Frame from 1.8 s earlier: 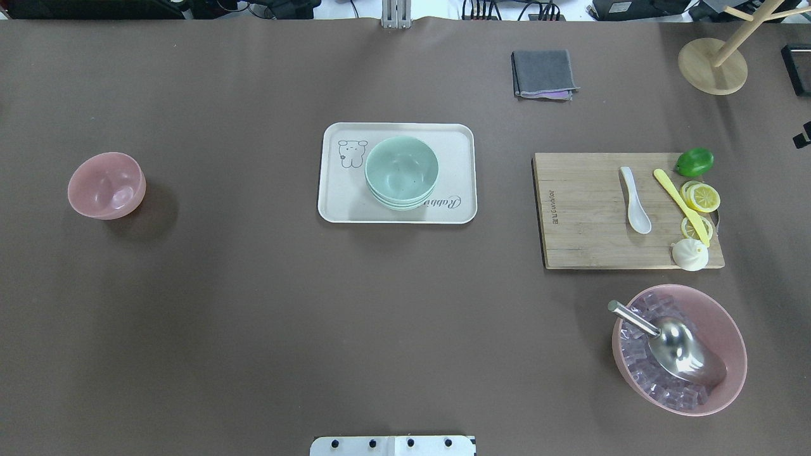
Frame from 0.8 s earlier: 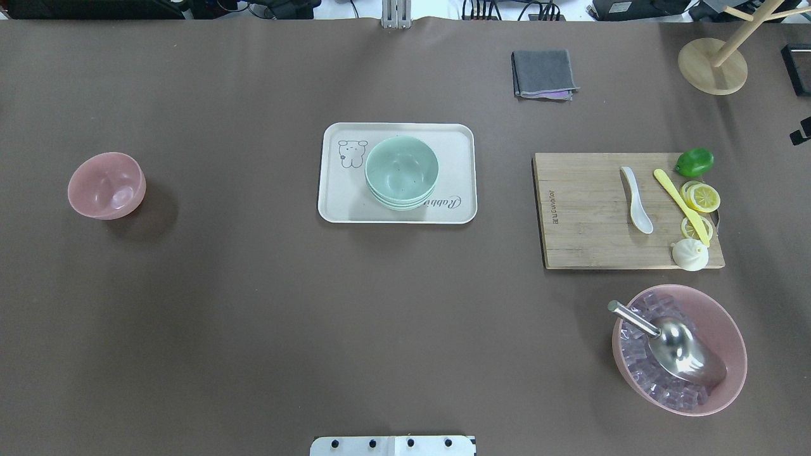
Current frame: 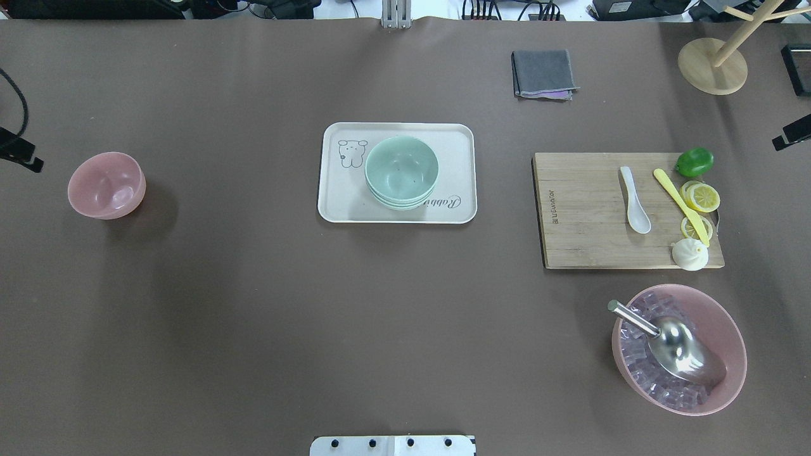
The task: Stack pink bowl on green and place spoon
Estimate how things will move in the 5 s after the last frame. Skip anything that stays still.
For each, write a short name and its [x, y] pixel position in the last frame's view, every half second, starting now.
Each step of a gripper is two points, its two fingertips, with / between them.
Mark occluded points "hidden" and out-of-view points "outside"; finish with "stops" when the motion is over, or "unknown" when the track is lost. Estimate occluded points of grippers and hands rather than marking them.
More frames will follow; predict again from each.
small pink bowl: [106, 185] [106, 185] [114, 185] [172, 147] [273, 139] [390, 152] [403, 161] stops
robot's left gripper: [23, 178]/[68, 180] [49, 184]/[86, 185] [73, 189]/[93, 190] [124, 160]/[126, 160] [270, 136]/[272, 135] [353, 161]/[355, 161] [368, 170]/[370, 170] [363, 168]/[375, 166] [337, 169]/[383, 162] [327, 173]/[373, 165] [324, 174]/[370, 166]
robot's right gripper: [776, 146]/outside [773, 150]/outside [769, 150]/outside [746, 147]/[788, 142] [676, 154]/[719, 152] [651, 170]/[694, 168] [649, 175]/[691, 173] [645, 181]/[687, 178] [630, 195]/[673, 193] [620, 203]/[652, 201] [618, 202]/[639, 200]

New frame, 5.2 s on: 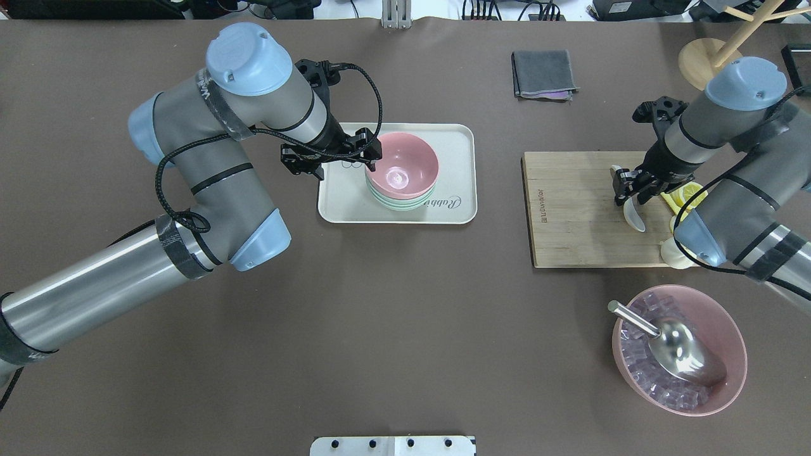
white soup spoon: [629, 201] [596, 178] [560, 156] [456, 153] [405, 157] stops
robot's left gripper: [323, 174]/[370, 166] [322, 175]/[368, 167] [246, 171]/[293, 168] [146, 161]/[192, 163] [137, 160]/[182, 162] [117, 158]/[163, 161] [44, 146]/[91, 157] outside outside outside outside
robot's right gripper: [619, 200]/[630, 199] [620, 190]/[623, 189] [550, 157]/[553, 157] [430, 147]/[433, 149] [403, 148]/[407, 149] [488, 137]/[524, 148] [677, 128]/[720, 129] [787, 135]/outside outside outside outside

